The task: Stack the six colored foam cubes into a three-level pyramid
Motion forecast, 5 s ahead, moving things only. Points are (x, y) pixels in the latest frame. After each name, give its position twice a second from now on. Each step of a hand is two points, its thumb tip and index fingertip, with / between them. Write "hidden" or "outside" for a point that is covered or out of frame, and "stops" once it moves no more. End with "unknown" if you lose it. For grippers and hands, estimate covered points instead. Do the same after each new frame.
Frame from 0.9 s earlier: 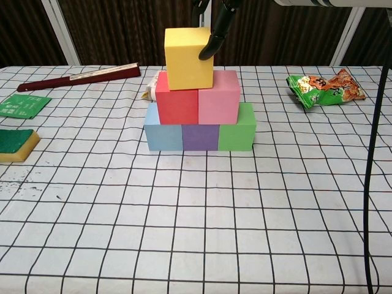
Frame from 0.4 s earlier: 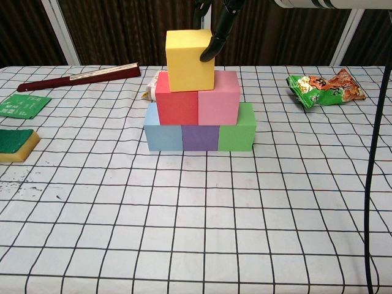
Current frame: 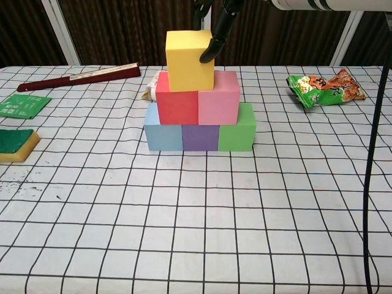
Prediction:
black robot hand: (203, 60)/(196, 39) (202, 57)/(197, 36) (205, 56)/(200, 36) (204, 59)/(199, 39) (201, 59)/(197, 39) (200, 61)/(195, 40) (198, 62)/(194, 41) (205, 64)/(192, 37) (259, 31)/(245, 0) outside outside

